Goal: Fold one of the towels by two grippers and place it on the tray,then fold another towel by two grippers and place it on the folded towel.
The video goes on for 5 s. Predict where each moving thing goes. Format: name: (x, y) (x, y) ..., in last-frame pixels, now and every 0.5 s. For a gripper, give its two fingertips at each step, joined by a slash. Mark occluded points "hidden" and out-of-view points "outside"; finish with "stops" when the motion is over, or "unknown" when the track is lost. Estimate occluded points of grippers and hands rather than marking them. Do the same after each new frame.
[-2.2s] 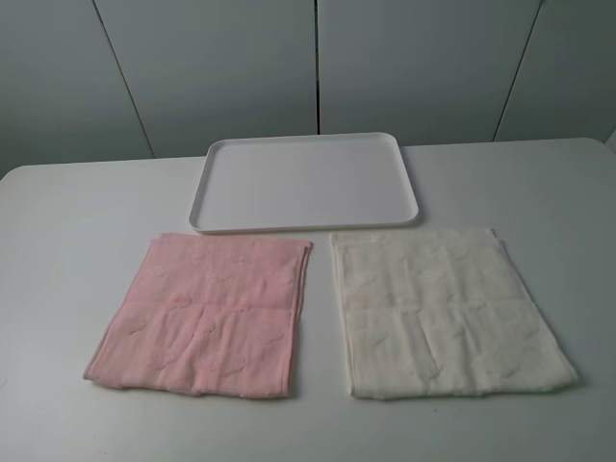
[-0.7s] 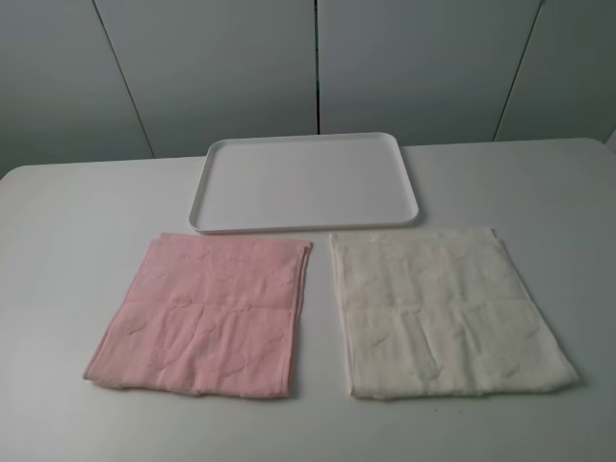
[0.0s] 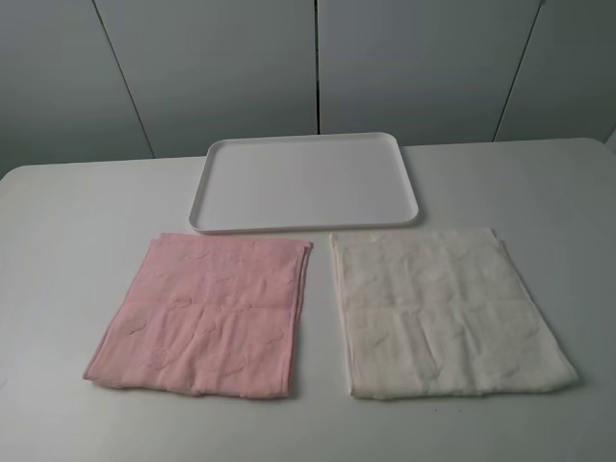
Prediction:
left gripper: outside outside (16, 179)/(22, 160) (99, 202)/(107, 186) (227, 258)/(237, 245) (310, 333)/(317, 316) (335, 385)/(336, 360) (353, 411)/(353, 380) (362, 417)/(362, 383) stops
right gripper: outside outside (603, 224)/(598, 200) (558, 172)/(553, 150) (505, 132)/(499, 113) (502, 163)/(494, 147) (530, 190)/(520, 174) (527, 212)/(517, 197) (524, 221)/(514, 207) stops

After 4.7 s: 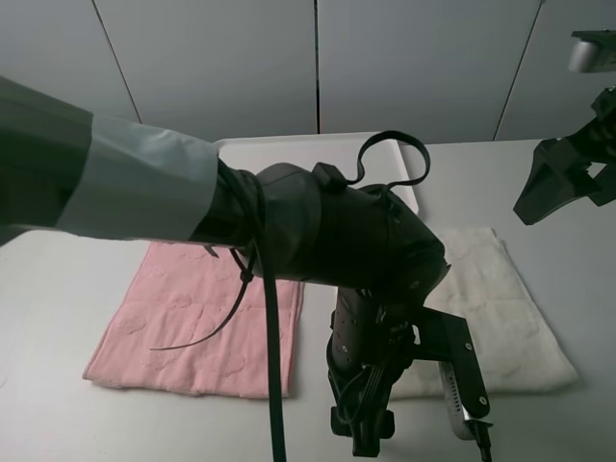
right gripper: (526, 224)/(515, 210) (520, 224)/(510, 210) (553, 258)/(538, 244) (578, 321)/(566, 297) (602, 384)/(593, 350) (600, 409)/(591, 370) (583, 405)/(575, 369) (577, 398)/(570, 367) (565, 388)/(560, 366) (553, 377)/(551, 365) (546, 371)/(545, 365)

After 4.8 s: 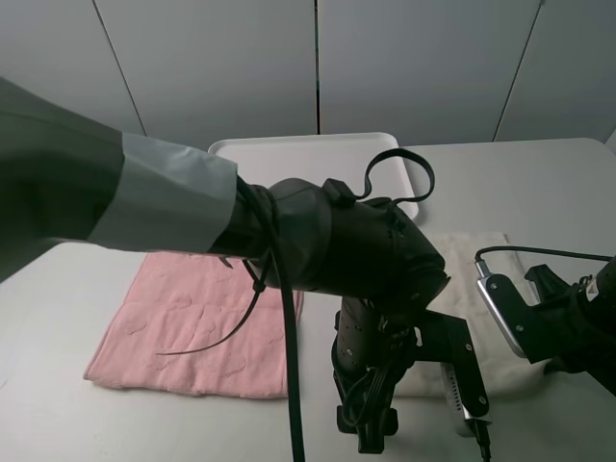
cream towel: (442, 315) (442, 315) (444, 314) (444, 312) (442, 301) (440, 290) (437, 272) (440, 260) stops
left gripper: (365, 414)/(365, 381) (369, 401)/(369, 379) (371, 385)/(371, 379) (373, 380)/(373, 376) (373, 348)/(373, 343) (373, 315)/(373, 309) (365, 272)/(367, 266) (364, 247)/(366, 242) (365, 241)/(367, 235) (368, 239)/(363, 233) (351, 245)/(360, 244)
right gripper: (546, 371)/(545, 365) (546, 371)/(545, 365) (545, 371)/(544, 365) (538, 359)/(537, 353) (529, 341)/(529, 334) (519, 322)/(520, 315) (510, 278)/(511, 272) (500, 249)/(499, 242) (490, 238)/(488, 231) (495, 229)/(486, 216) (501, 224)/(511, 210)

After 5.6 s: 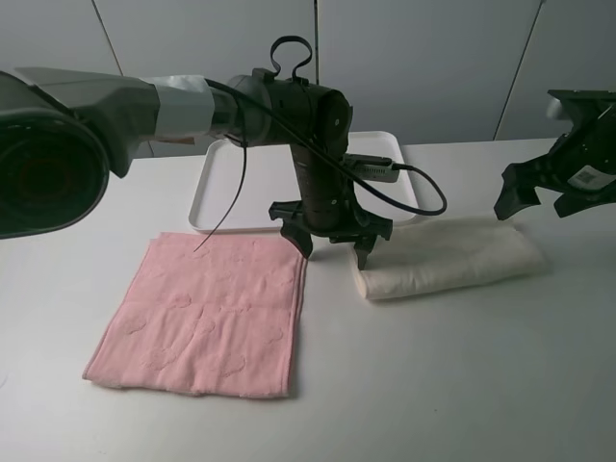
left gripper: (307, 257)/(361, 269) (303, 261)/(358, 269) (301, 264)/(357, 271) (300, 267)/(355, 274) (299, 268)/(354, 276) (299, 268)/(353, 277) (299, 268)/(353, 278) (299, 268)/(352, 277) (301, 265)/(355, 271) (303, 255)/(357, 262) (303, 245)/(358, 254)
right gripper: (500, 218)/(561, 216) (496, 233)/(554, 230) (493, 243)/(549, 234) (490, 243)/(543, 231) (498, 236)/(551, 229) (492, 246)/(540, 241) (496, 250)/(512, 247) (496, 251)/(502, 249) (493, 251)/(499, 250) stops

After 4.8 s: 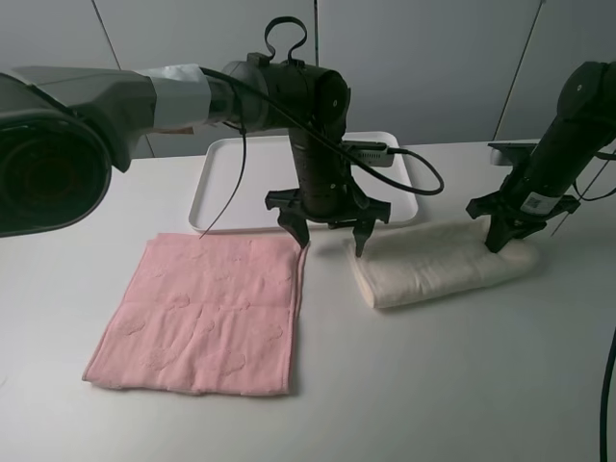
cream towel: (441, 264) (434, 266) (430, 267) (429, 267) (427, 264) (420, 261) (403, 261) (388, 261) (381, 261) (378, 262) (375, 265)
left gripper: (304, 247)/(358, 256) (300, 247)/(354, 258) (296, 252)/(349, 263) (295, 254)/(347, 265) (295, 254)/(347, 265) (294, 254)/(347, 265) (290, 253)/(342, 261) (287, 252)/(339, 259) stops
right gripper: (492, 252)/(498, 250) (487, 255)/(493, 254) (483, 257)/(489, 256) (481, 253)/(487, 252) (473, 239)/(479, 239) (453, 226)/(459, 227) (428, 221)/(433, 223) (404, 218)/(408, 222) (391, 219)/(395, 224) (383, 224)/(387, 229) (379, 231)/(382, 237)

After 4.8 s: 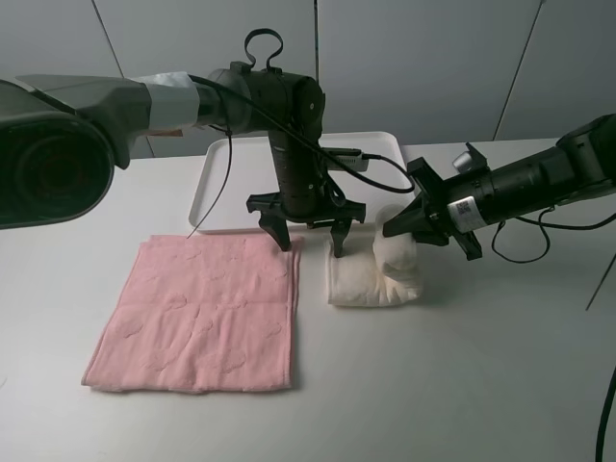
left gripper: (286, 250)/(338, 257) (286, 250)/(338, 257) (286, 250)/(338, 257) (286, 250)/(337, 254) (280, 190)/(331, 190) (287, 155)/(338, 158) (283, 115)/(334, 122) (242, 144)/(293, 158) (200, 172)/(251, 194) (186, 179)/(238, 202) (178, 174)/(232, 197)
right gripper: (383, 231)/(387, 237) (369, 232)/(373, 238) (363, 234)/(368, 239) (356, 236)/(386, 250) (348, 226)/(377, 244) (340, 212)/(371, 243) (392, 201)/(428, 226) (386, 223)/(423, 245) (381, 245)/(418, 264) (385, 257)/(402, 264) (384, 258)/(394, 261)

